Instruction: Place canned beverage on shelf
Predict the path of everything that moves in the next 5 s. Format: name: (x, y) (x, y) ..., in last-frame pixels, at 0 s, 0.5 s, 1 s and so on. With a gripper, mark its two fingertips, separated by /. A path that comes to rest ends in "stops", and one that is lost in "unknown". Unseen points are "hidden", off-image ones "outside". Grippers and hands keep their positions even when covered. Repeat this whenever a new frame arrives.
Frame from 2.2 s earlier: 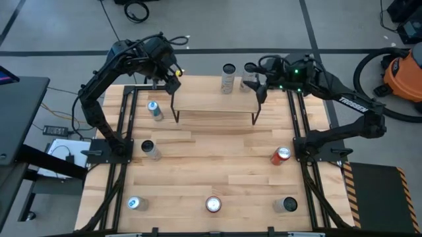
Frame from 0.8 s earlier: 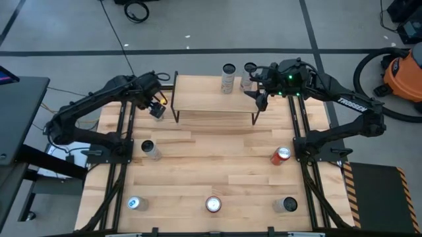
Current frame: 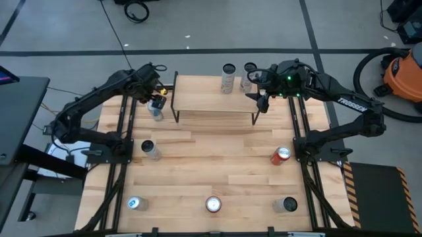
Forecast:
blue and silver beverage can: (155, 111) (155, 111) (155, 111) (155, 111) (155, 111) (155, 111) (154, 111) (155, 105) (159, 88) (167, 71) (181, 68)
robot's left gripper: (149, 99)/(160, 104) (148, 102)/(159, 107) (147, 102)/(158, 107) (148, 104)/(159, 109) (147, 110)/(157, 115) (150, 106)/(160, 111) (150, 107)/(158, 112) (149, 101)/(157, 106) (152, 81)/(160, 87) (154, 64)/(161, 72) (176, 61)/(180, 72)

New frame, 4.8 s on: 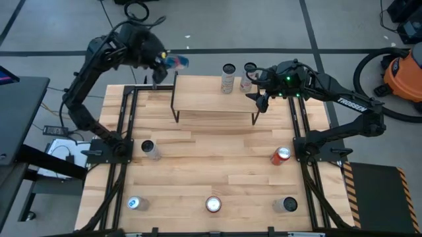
blue and silver beverage can: (175, 63) (191, 77) (187, 83) (188, 88) stops
robot's left gripper: (165, 57)/(171, 66) (187, 69)/(188, 80) (182, 76)/(182, 87) (183, 82)/(184, 92) (183, 81)/(184, 91) (184, 79)/(186, 91) (183, 73)/(186, 86) (182, 67)/(187, 80) (183, 69)/(189, 80) stops
robot's right gripper: (245, 95)/(251, 84) (245, 95)/(251, 84) (245, 95)/(251, 84) (245, 95)/(251, 84) (245, 96)/(252, 84) (245, 96)/(252, 84) (242, 91)/(248, 79) (224, 90)/(229, 77) (221, 93)/(225, 80) stops

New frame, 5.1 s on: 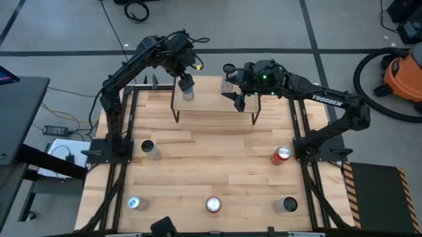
robot's left gripper: (184, 71)/(190, 82) (194, 60)/(201, 70) (209, 33)/(217, 44) (210, 25)/(219, 36) (210, 38)/(218, 49) (204, 53)/(211, 62) (198, 55)/(203, 70) (201, 51)/(206, 67) (200, 53)/(207, 67) (196, 60)/(203, 73) (184, 72)/(191, 83)

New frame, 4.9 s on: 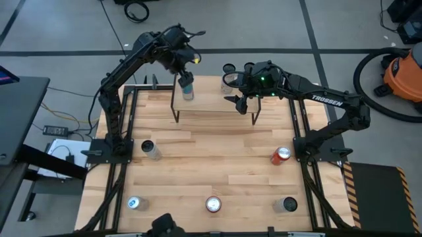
blue and silver beverage can: (187, 88) (187, 88) (187, 88) (187, 88) (187, 88) (187, 88) (188, 88) (192, 87) (203, 84) stops
robot's left gripper: (185, 70)/(193, 82) (183, 75)/(191, 86) (182, 74)/(191, 86) (183, 77)/(192, 89) (185, 78)/(193, 89) (185, 79)/(192, 89) (186, 79)/(191, 88) (193, 77)/(196, 87) (205, 75)/(206, 87) stops

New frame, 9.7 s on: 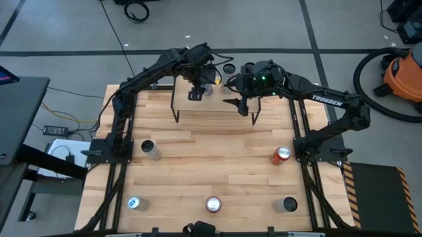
robot's left gripper: (207, 79)/(206, 90) (207, 79)/(205, 91) (206, 79)/(205, 91) (206, 79)/(205, 91) (206, 78)/(205, 90) (206, 78)/(205, 90) (207, 72)/(205, 88) (203, 65)/(204, 82) (197, 66)/(200, 83) (192, 65)/(195, 82) (178, 61)/(183, 78)
robot's right gripper: (222, 101)/(224, 86) (222, 100)/(224, 86) (222, 99)/(223, 85) (222, 99)/(223, 85) (222, 99)/(223, 85) (222, 99)/(223, 85) (222, 99)/(223, 85) (222, 99)/(223, 85) (222, 99)/(223, 85) (217, 92)/(219, 77) (210, 84)/(213, 68)

